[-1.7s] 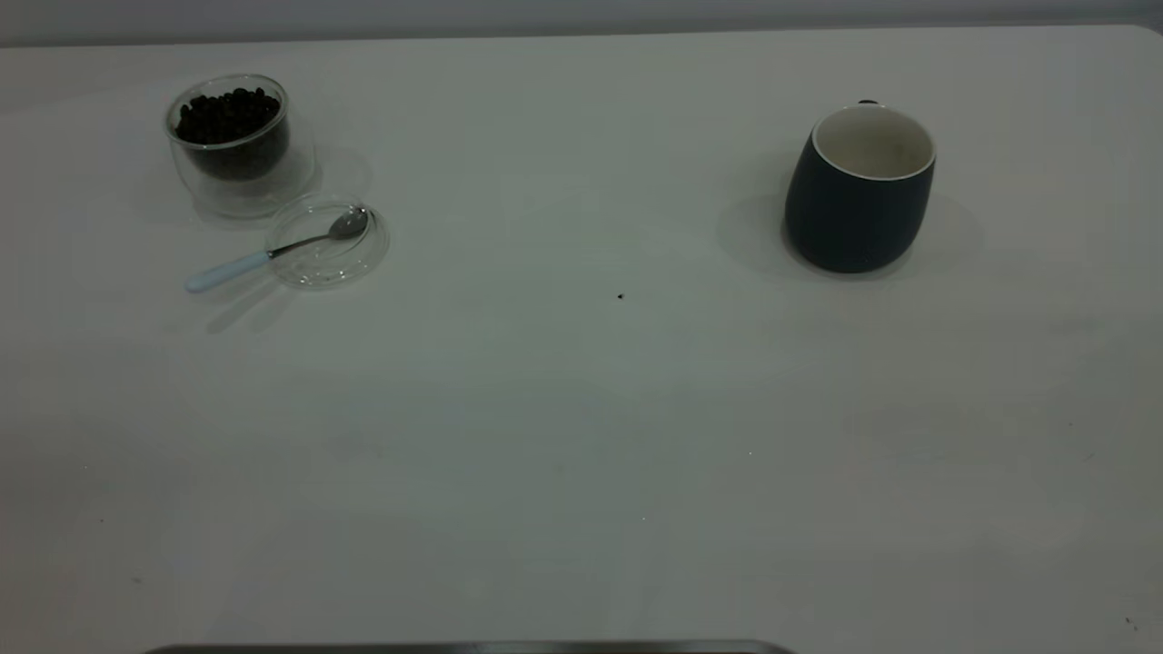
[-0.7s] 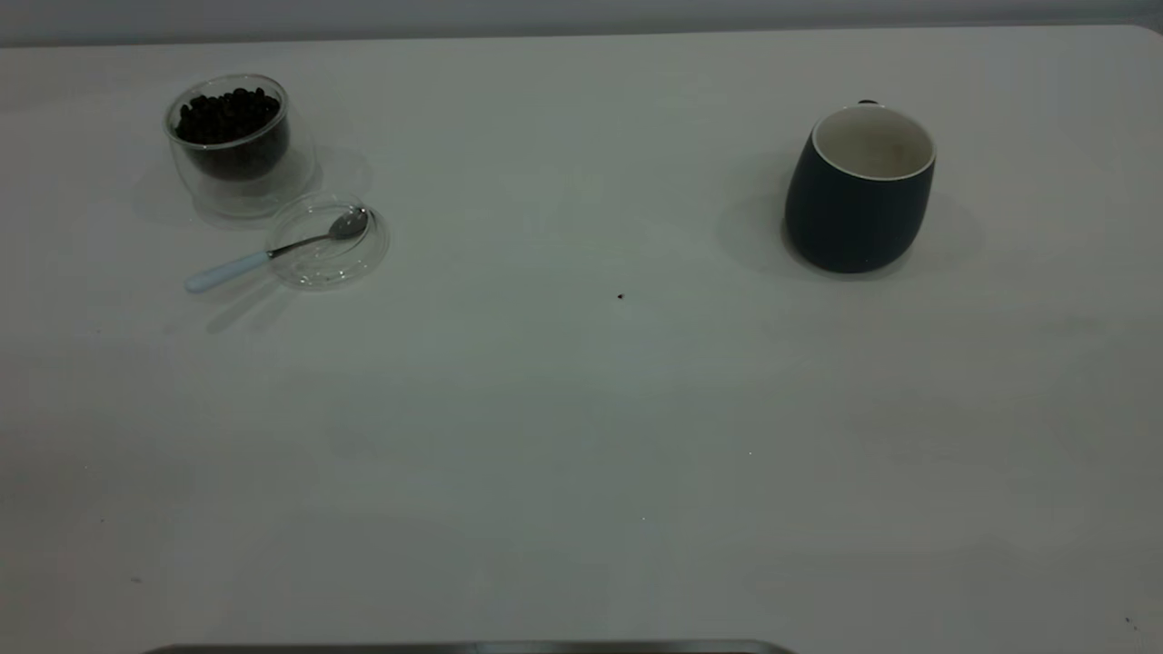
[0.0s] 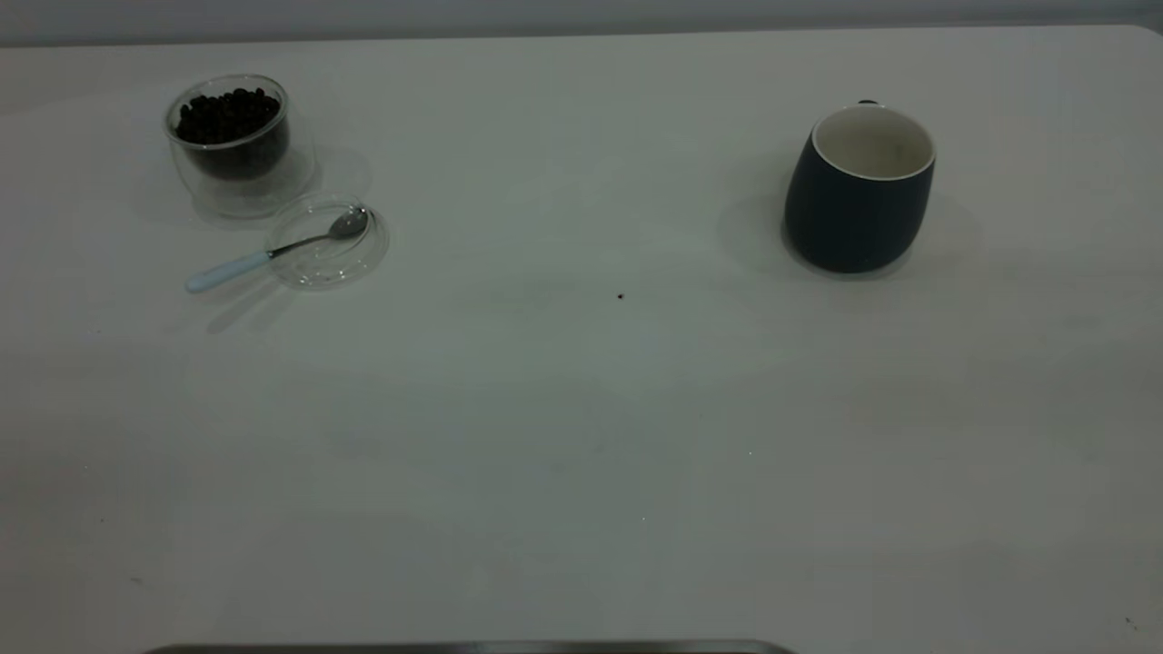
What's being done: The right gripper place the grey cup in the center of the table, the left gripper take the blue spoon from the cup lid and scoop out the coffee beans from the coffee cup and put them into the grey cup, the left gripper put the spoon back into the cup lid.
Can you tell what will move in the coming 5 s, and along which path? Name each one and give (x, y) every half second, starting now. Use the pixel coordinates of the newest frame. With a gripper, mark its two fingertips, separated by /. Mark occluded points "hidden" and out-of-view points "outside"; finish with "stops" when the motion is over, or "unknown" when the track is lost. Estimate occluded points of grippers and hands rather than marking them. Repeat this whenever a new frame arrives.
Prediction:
dark grey mug: (860, 189) (860, 189) (860, 189) (860, 189) (841, 187) (756, 191) (620, 205) stops
right gripper: outside outside outside (1083, 177)/(1104, 182) (959, 178)/(982, 180) (809, 177)/(838, 178) (612, 167)/(658, 171) outside outside outside outside

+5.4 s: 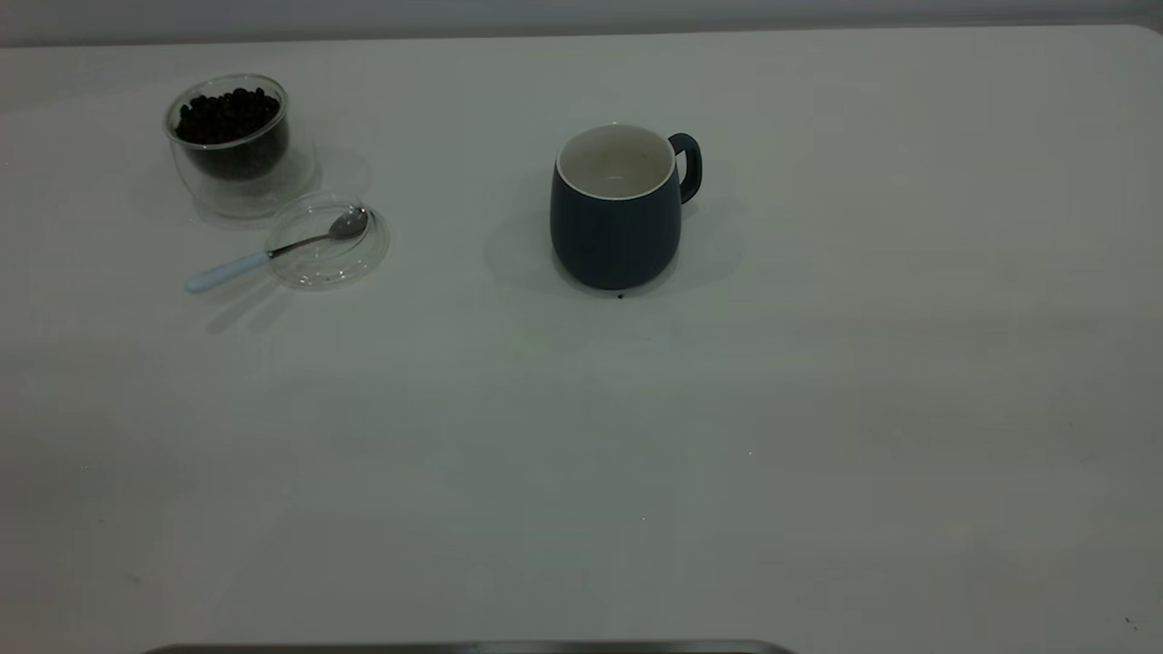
left gripper: outside outside outside outside outside (84, 61)/(35, 134) (114, 210)/(74, 272) (176, 248)/(147, 304) (223, 272)/(202, 319) (225, 244)/(212, 294) (224, 237)/(213, 289)

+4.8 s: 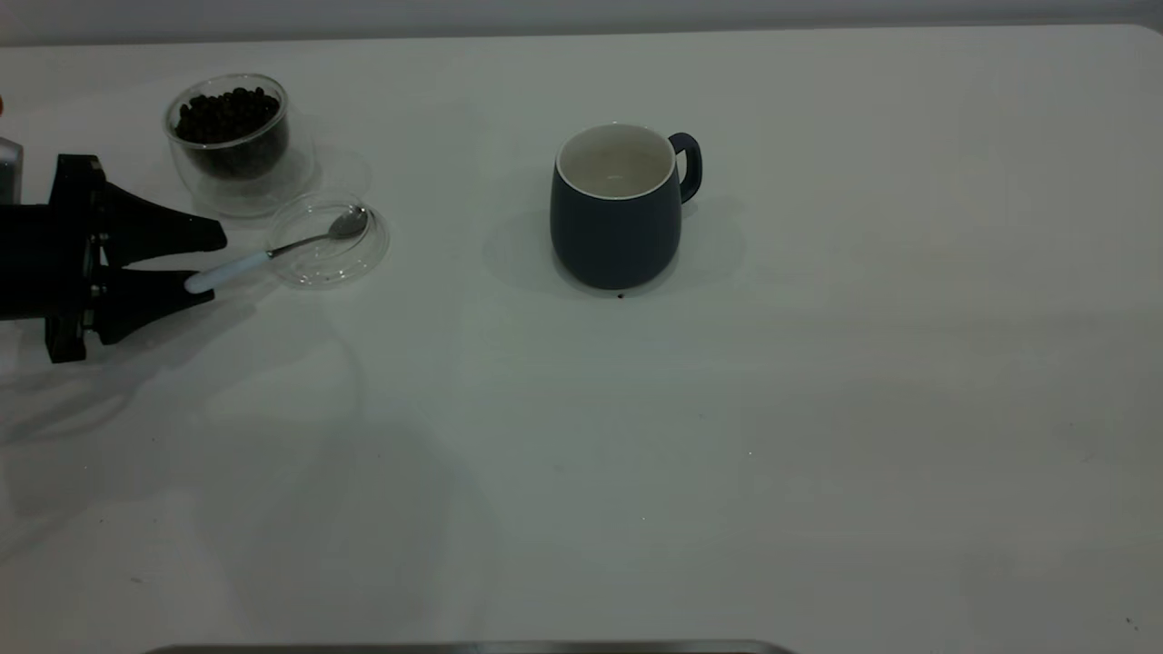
blue-handled spoon: (280, 251) (280, 251) (280, 249) (284, 229) (265, 202) (190, 145) (114, 88) (74, 51) (125, 66) (161, 76) (151, 80)
clear glass lid: (327, 245) (327, 245) (328, 245) (338, 234) (351, 225) stops
left gripper: (224, 236)/(213, 287) (224, 239)/(215, 293) (236, 249)/(226, 294) (234, 227)/(231, 256) (233, 223)/(231, 247) outside outside outside outside (82, 58)/(76, 78) (76, 62)/(71, 82)

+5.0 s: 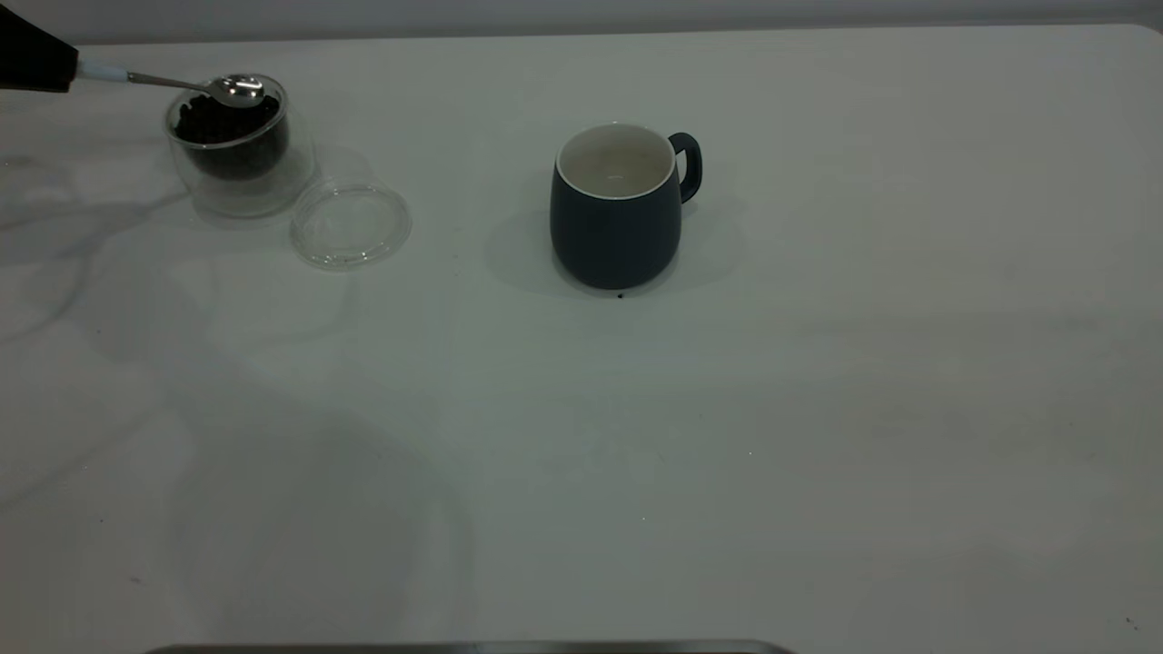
blue-handled spoon: (151, 80) (160, 95) (155, 112) (153, 118) (153, 117) (150, 106) (139, 92) (124, 86) (117, 85) (122, 88) (181, 76)
coffee bean: hidden hidden hidden hidden hidden hidden hidden (222, 87) (223, 91) (253, 113) (372, 150)
left gripper: (76, 62)/(71, 82) (91, 80)/(84, 101) (89, 95)/(82, 118) (89, 98)/(80, 122) (90, 95)/(81, 120) (88, 83)/(82, 108) (75, 71)/(69, 96) (52, 65)/(48, 91) (43, 65)/(40, 93) (48, 69)/(46, 96) (110, 57)/(106, 84)

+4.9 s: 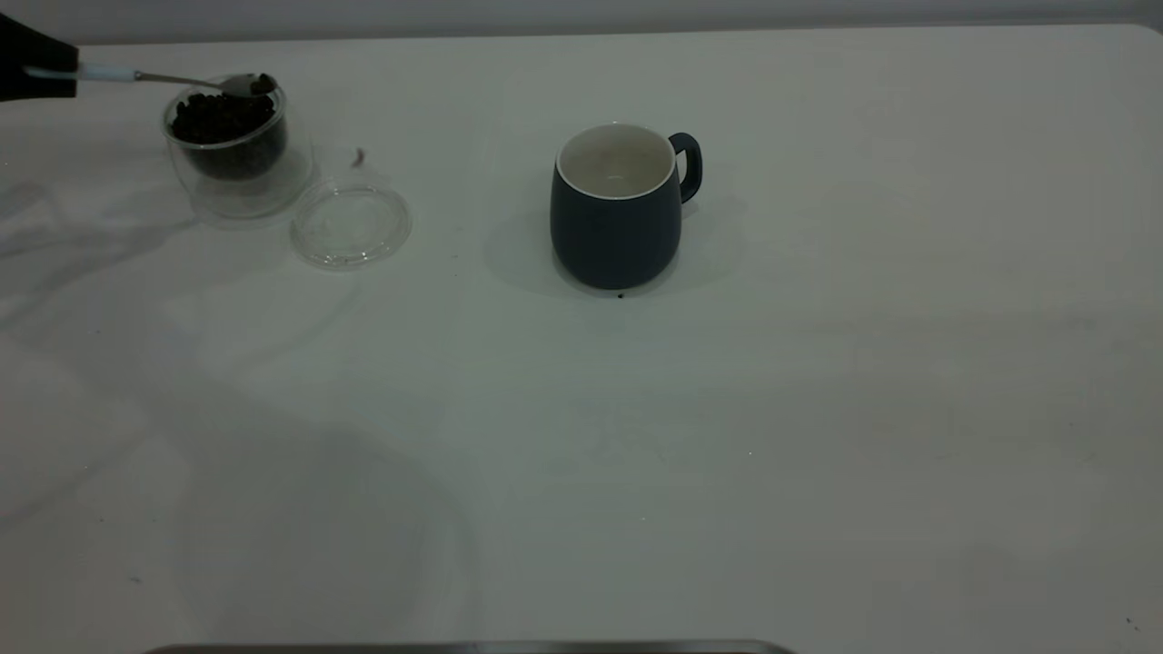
blue-handled spoon: (149, 78) (283, 68) (417, 57) (503, 61) (556, 74) (553, 76) (550, 75) (532, 65) (455, 20) (276, 79) (185, 153)
coffee bean: (358, 158) (417, 122) (476, 87) (500, 73) (500, 73) hidden hidden hidden (500, 73) stops
left gripper: (78, 60)/(75, 87) (211, 47)/(206, 74) (343, 34)/(338, 61) (430, 37)/(423, 64) (485, 51)/(476, 78) (487, 55)/(476, 81) (484, 56)/(473, 81) (482, 56)/(471, 80) outside outside (114, 140)/(104, 165)

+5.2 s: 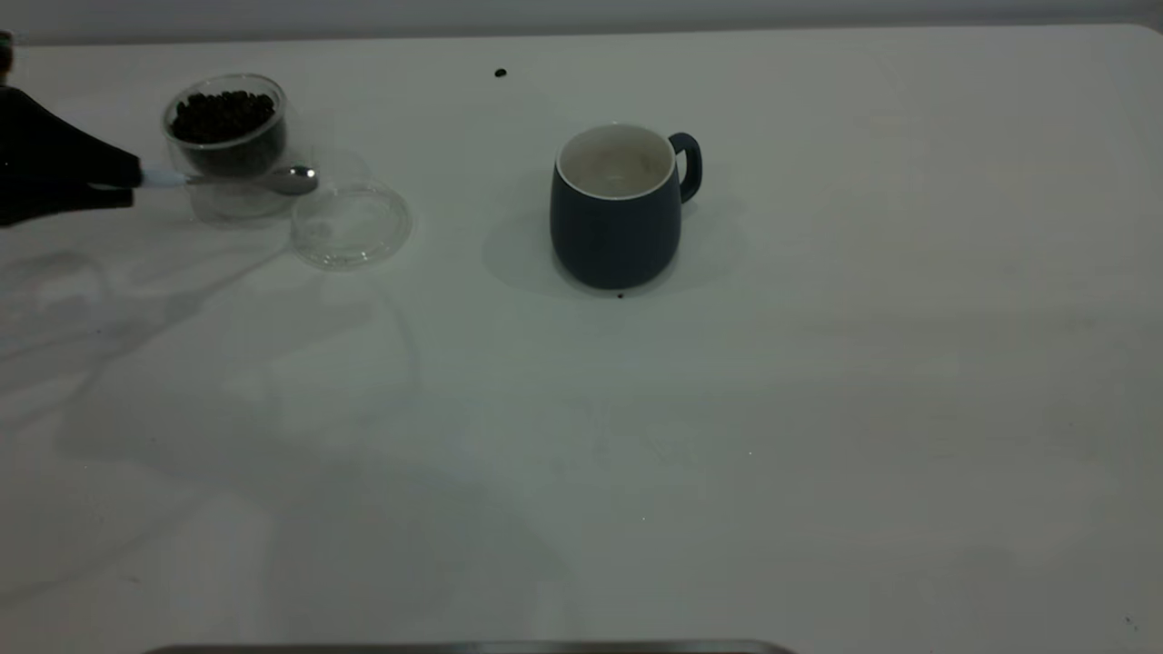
blue-handled spoon: (204, 180) (260, 207) (300, 215) (311, 229) stops
left gripper: (140, 171)/(133, 196) (203, 204)/(198, 229) (250, 211)/(242, 239) (242, 195)/(215, 231) (187, 153)/(142, 180) outside outside outside outside outside outside

